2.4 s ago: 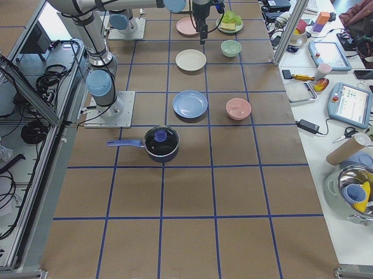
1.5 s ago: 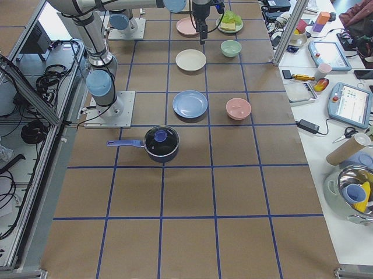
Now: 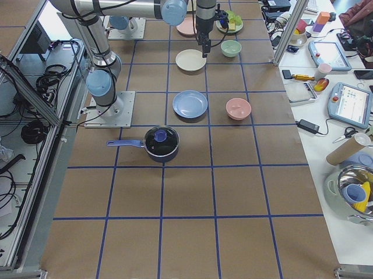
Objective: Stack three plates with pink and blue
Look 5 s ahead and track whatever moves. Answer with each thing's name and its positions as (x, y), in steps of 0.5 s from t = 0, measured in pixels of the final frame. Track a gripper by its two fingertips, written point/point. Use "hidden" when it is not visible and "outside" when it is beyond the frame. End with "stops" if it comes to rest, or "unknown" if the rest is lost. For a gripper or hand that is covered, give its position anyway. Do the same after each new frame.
pink plate: (189, 26) (189, 26) (189, 26) (189, 26) (190, 26) (191, 26) (193, 26) (194, 30) (195, 37) (196, 44) (195, 50)
robot's left gripper: outside outside outside (192, 13)/(192, 20) (189, 26)/(189, 33) (190, 33)/(190, 36) (192, 33)/(191, 35) (198, 30)/(198, 31) (202, 27)/(202, 28) (202, 42)/(202, 43) (197, 58)/(197, 59)
robot's right gripper: (201, 45)/(205, 57) (202, 56)/(205, 69) (201, 74)/(205, 86) (198, 91)/(201, 103) (198, 94)/(201, 105) (199, 95)/(202, 106) (200, 102)/(202, 113) (199, 105)/(201, 115) (198, 108)/(200, 117) (196, 110)/(197, 118) (195, 113)/(196, 120)

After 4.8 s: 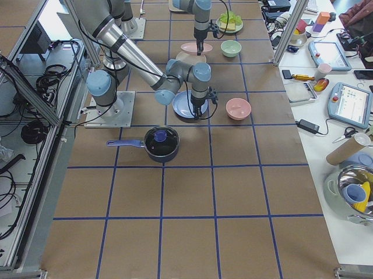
pink plate: (196, 48) (192, 53) (191, 56) stops
blue plate: (190, 104) (190, 104) (191, 104) (192, 104) (194, 104) (197, 101) (201, 97) (204, 88) (205, 73) (205, 62) (199, 59)
robot's left gripper: (200, 53)/(200, 53) (194, 61)/(194, 61) (193, 62)/(193, 63) (194, 57)/(194, 65) (203, 37)/(205, 47) (209, 10)/(209, 18) outside outside stops
robot's right gripper: (195, 112)/(196, 119) (195, 115)/(196, 121) (195, 116)/(196, 121) (195, 117)/(196, 120) (196, 118)/(196, 119) (200, 116)/(201, 117) (204, 111)/(204, 112) (205, 99)/(205, 99) (206, 83)/(206, 83) (202, 71)/(202, 72) (196, 65)/(196, 66)

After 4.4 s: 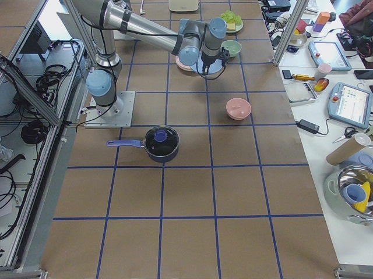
blue plate: (206, 63) (201, 60) (195, 57) (192, 56) stops
robot's right gripper: (203, 74)/(203, 74) (198, 66)/(198, 67) (192, 64)/(192, 65) (188, 65)/(188, 65) (187, 64)/(187, 65) (188, 65)/(188, 65) (188, 65)/(188, 66) (190, 61)/(189, 66) (198, 51)/(196, 61) (204, 44)/(203, 54) (205, 47)/(207, 57)

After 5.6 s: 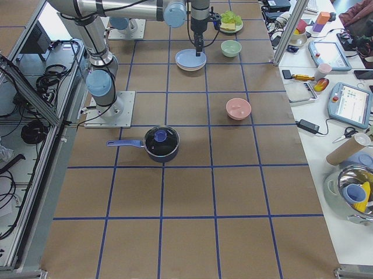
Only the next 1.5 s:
robot's right gripper: (197, 47)/(198, 56) (190, 42)/(192, 52) (190, 38)/(192, 49) (192, 36)/(193, 47)

